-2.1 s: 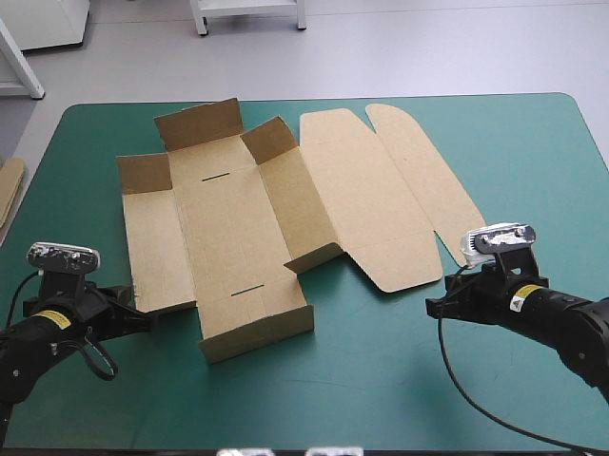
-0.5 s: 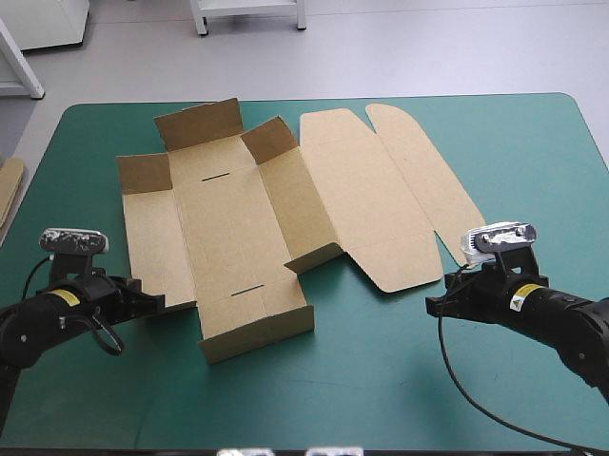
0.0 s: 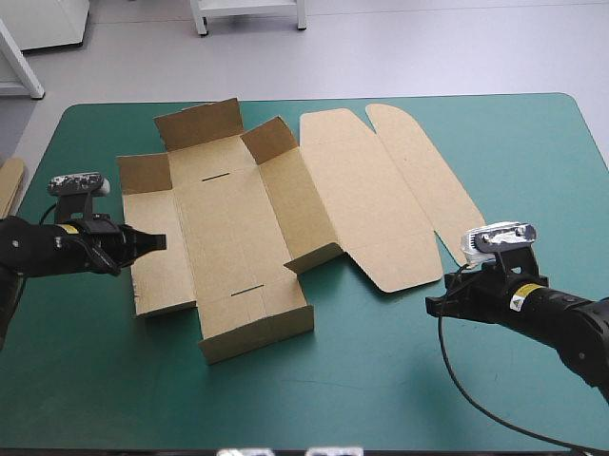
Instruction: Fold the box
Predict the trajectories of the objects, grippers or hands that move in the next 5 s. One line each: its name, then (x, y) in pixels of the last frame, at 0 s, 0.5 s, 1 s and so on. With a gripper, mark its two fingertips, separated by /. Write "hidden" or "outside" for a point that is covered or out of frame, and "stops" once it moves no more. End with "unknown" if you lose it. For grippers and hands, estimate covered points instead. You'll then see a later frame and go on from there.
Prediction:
brown cardboard box: (290, 218) (290, 218) (290, 218) (290, 218) (290, 218) (292, 217) (294, 216) (291, 233) (282, 275) (303, 295) (288, 287)
left gripper: (132, 237)/(138, 241) (123, 226)/(124, 230) (125, 234)/(119, 241) (138, 248)/(126, 266) (163, 251)/(155, 265) (167, 248)/(162, 259) (167, 245)/(163, 252) (168, 224)/(165, 227) (169, 179)/(166, 177) (197, 176)/(194, 173) (187, 173)/(184, 170)
right gripper: (446, 278)/(452, 276) (445, 278)/(451, 276) (442, 278)/(447, 276) (442, 278)/(447, 276) (440, 276)/(446, 273) (439, 277)/(445, 274) (438, 278)/(444, 276) (437, 280)/(443, 277) stops

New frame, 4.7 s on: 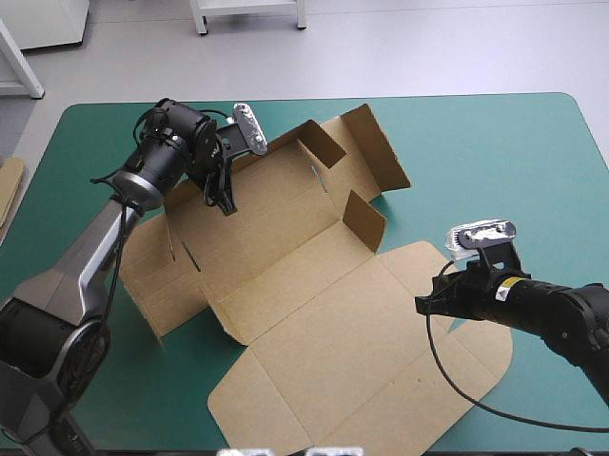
brown cardboard box: (310, 300) (275, 279) (288, 284) (295, 304) (290, 291) (296, 289) (304, 290) stops
left gripper: (200, 180)/(197, 177) (180, 169)/(177, 166) (207, 167)/(205, 163) (219, 182)/(218, 178) (230, 168)/(228, 164) (240, 170)/(238, 166) (247, 177)/(245, 173) (246, 181)/(244, 177) stops
right gripper: (433, 281)/(439, 278) (433, 281)/(439, 278) (435, 282)/(440, 279) (435, 282)/(441, 279) (433, 281)/(439, 278) (429, 273)/(435, 270) (420, 246)/(425, 243) (394, 158)/(398, 155) (380, 110)/(384, 107) (370, 119)/(374, 117) (375, 139)/(379, 136)

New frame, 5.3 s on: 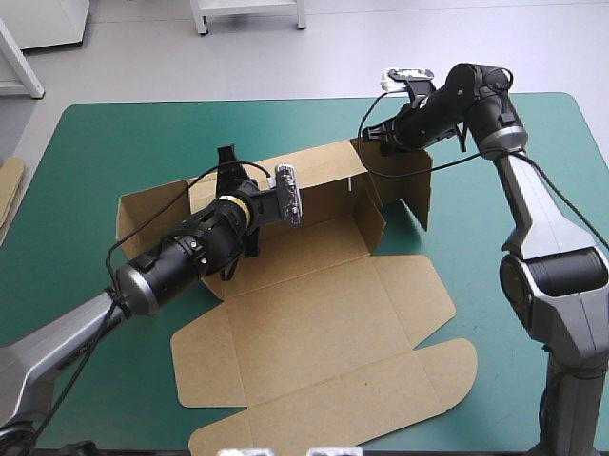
right gripper: (382, 152)/(385, 149) (382, 111)/(385, 108) (373, 93)/(377, 90) (371, 109)/(375, 106) (372, 129)/(376, 126) (381, 146)/(384, 143) (389, 164)/(393, 161) (388, 182)/(393, 179) (378, 197)/(383, 194) (367, 212)/(371, 208) (358, 213)/(367, 207)

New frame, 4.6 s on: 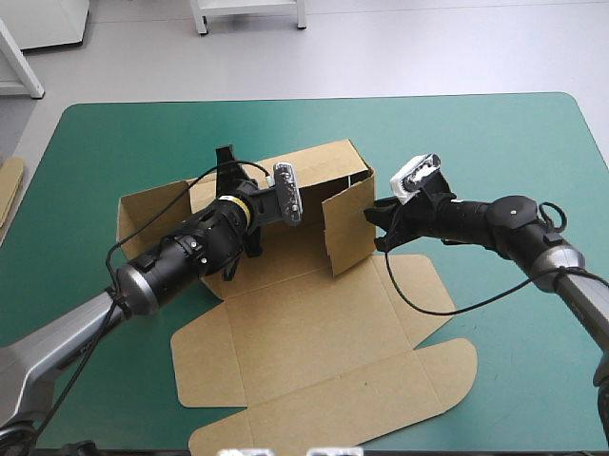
brown cardboard box: (298, 296) (298, 296) (298, 296) (298, 296) (298, 296) (299, 296) (303, 299) (304, 304) (307, 310) (313, 314) (321, 318)
left gripper: (248, 184)/(246, 180) (248, 184)/(246, 180) (248, 184)/(246, 180) (248, 184)/(246, 180) (249, 186)/(246, 180) (254, 200)/(248, 181) (265, 234)/(250, 192) (265, 252)/(240, 207) (229, 237)/(188, 196) (130, 191)/(100, 175) (104, 174)/(81, 168)
right gripper: (364, 215)/(368, 211) (356, 212)/(366, 206) (348, 210)/(365, 201) (340, 206)/(366, 195) (349, 204)/(365, 197) (356, 203)/(364, 200) (354, 204)/(361, 201) (351, 204)/(358, 201) (357, 212)/(365, 209) (382, 218)/(390, 216) (384, 216)/(392, 214)

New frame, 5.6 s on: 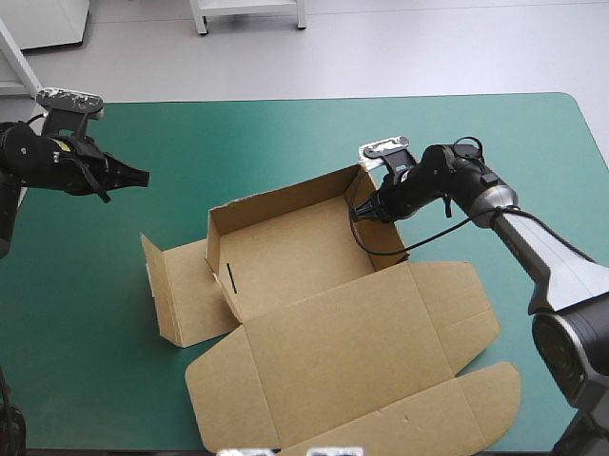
brown cardboard box: (333, 324) (332, 322) (332, 322) (332, 322) (337, 313) (361, 266) (385, 220) (333, 191) (330, 195) (341, 215) (350, 231)
left gripper: (116, 170)/(96, 165) (117, 171)/(97, 166) (117, 172)/(98, 167) (118, 173)/(99, 168) (120, 174)/(102, 169) (128, 176)/(115, 169) (135, 178)/(128, 169) (172, 172)/(168, 166) (197, 166)/(195, 161) (211, 152)/(209, 148) (225, 143)/(224, 138)
right gripper: (372, 211)/(381, 207) (368, 211)/(400, 197) (364, 220)/(400, 202) (366, 224)/(391, 211) (382, 211)/(392, 207) (424, 169)/(433, 166) (466, 127)/(474, 125) (448, 102)/(456, 100) (441, 106)/(450, 104) (425, 119)/(433, 118) (412, 131)/(419, 129)

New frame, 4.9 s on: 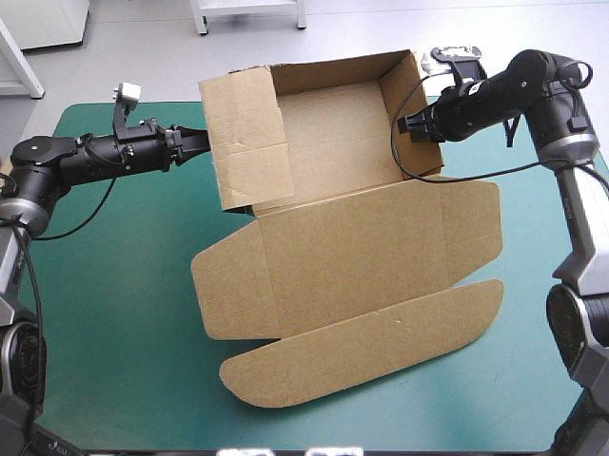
brown cardboard box: (349, 231) (354, 232) (357, 232) (356, 233) (353, 234) (350, 240) (351, 248) (355, 248) (337, 260) (318, 280) (325, 283)
left gripper: (222, 142)/(221, 137) (238, 147)/(237, 142) (248, 151)/(247, 146) (250, 163)/(255, 151) (246, 172)/(262, 156) (232, 168)/(269, 159) (225, 173)/(264, 166) (231, 173)/(256, 169) (225, 174)/(234, 173) (219, 182)/(226, 181) (227, 186)/(235, 185)
right gripper: (412, 130)/(420, 128) (411, 132)/(419, 130) (413, 133)/(421, 131) (411, 136)/(419, 134) (408, 139)/(416, 137) (406, 141)/(414, 139) (400, 147)/(408, 145) (402, 147)/(410, 145) (395, 163)/(402, 161) (385, 183)/(392, 181) (388, 187)/(396, 185)

